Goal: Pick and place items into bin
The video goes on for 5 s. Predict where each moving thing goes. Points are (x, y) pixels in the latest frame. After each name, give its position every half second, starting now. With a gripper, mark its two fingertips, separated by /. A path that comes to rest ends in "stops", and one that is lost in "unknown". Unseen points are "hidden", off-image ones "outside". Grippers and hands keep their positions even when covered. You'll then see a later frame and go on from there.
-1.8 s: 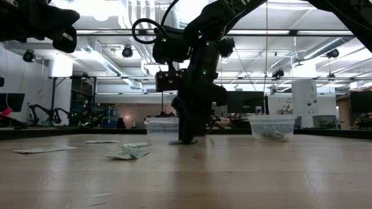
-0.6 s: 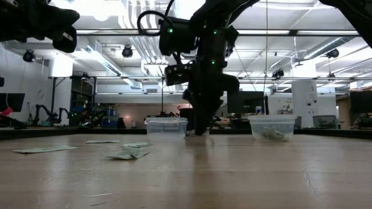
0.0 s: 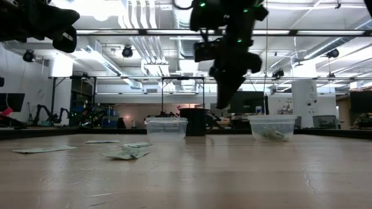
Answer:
small pale green sachet: (221, 108) (253, 95) (266, 92) (267, 89) (267, 89) (272, 127) stops
robot's left gripper: (77, 20)/(77, 20) (77, 20)/(77, 20) (77, 20)/(77, 20) (77, 20)/(77, 20) (77, 20)/(77, 20) (77, 20)/(77, 20) (77, 20)/(77, 20) (77, 20)/(77, 20) (77, 20)/(77, 20) (77, 19)/(77, 19) (77, 5)/(77, 5)
robot's right gripper: (220, 108)/(220, 108) (250, 95)/(250, 95) (265, 94)/(265, 94) (266, 90)/(266, 90) (266, 90)/(266, 90) (266, 90)/(267, 90) (266, 90)/(267, 90) (253, 75)/(251, 77) (276, 73)/(273, 76) (288, 45)/(285, 48) (295, 24)/(292, 27)

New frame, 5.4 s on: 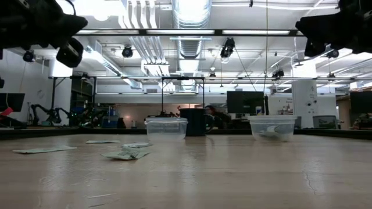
robot's left gripper: (84, 27)/(84, 27) (94, 19)/(94, 19) (101, 18)/(101, 18) outside outside outside outside outside outside outside (93, 44)/(93, 44)
robot's right gripper: (299, 22)/(296, 24) (291, 47)/(289, 49) (292, 62)/(289, 63) (291, 69)/(289, 70) stops

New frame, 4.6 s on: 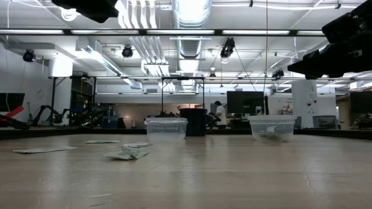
robot's left gripper: (115, 9)/(115, 9) (91, 49)/(91, 49) (41, 57)/(41, 57) (27, 99)/(27, 99) (50, 98)/(43, 98) (70, 98)/(25, 97) (85, 93)/(34, 90) (72, 119)/(18, 122) (65, 140)/(10, 148) (77, 139)/(23, 144) (72, 160)/(18, 168)

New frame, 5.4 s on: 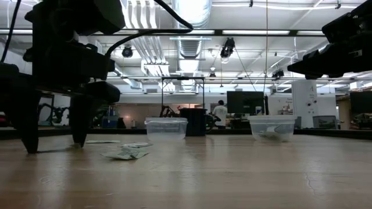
flat pale green sachet: (55, 147) (53, 143) (52, 142) (76, 123) (122, 95) (156, 81) (161, 84) (166, 88) (166, 89) (166, 91) (170, 105)
robot's left gripper: (69, 163)/(24, 170) (64, 163)/(41, 167) (51, 166)/(50, 166) (71, 139)/(71, 139) (133, 90)/(133, 90) (171, 75)/(171, 75) (173, 84)/(173, 84) (173, 82)/(173, 82) (173, 82)/(173, 83) (172, 83)/(173, 84) (171, 85)/(172, 87)

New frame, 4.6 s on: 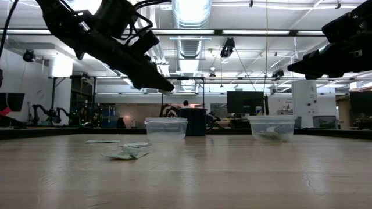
flat pale green sachet: (166, 91) (170, 109) (164, 131) stops
robot's left gripper: (172, 84)/(172, 85) (170, 85)/(172, 87) (170, 85)/(172, 88) (169, 82)/(171, 85) (158, 76)/(158, 77) (148, 82)/(145, 82) (149, 70)/(143, 69) (159, 86)/(153, 86) (161, 89)/(151, 91) (155, 94)/(143, 96) (144, 121)/(130, 125)

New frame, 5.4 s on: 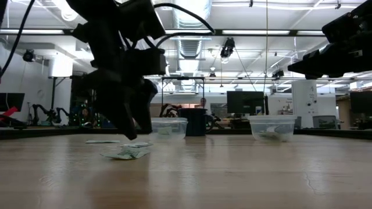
printed pale green sachet: (136, 145) (136, 145) (136, 145) (136, 144) (138, 142) (138, 139) (141, 137) (151, 128) (165, 112) (173, 98) (172, 95)
robot's left gripper: (148, 130)/(134, 135) (146, 145)/(130, 152) (147, 144)/(133, 146) (147, 144)/(133, 147) (145, 145)/(136, 147) (143, 145)/(138, 146) (141, 145)/(139, 146) (148, 135)/(147, 136) (167, 110)/(167, 111) (175, 99)/(175, 100) (171, 93)/(171, 94)

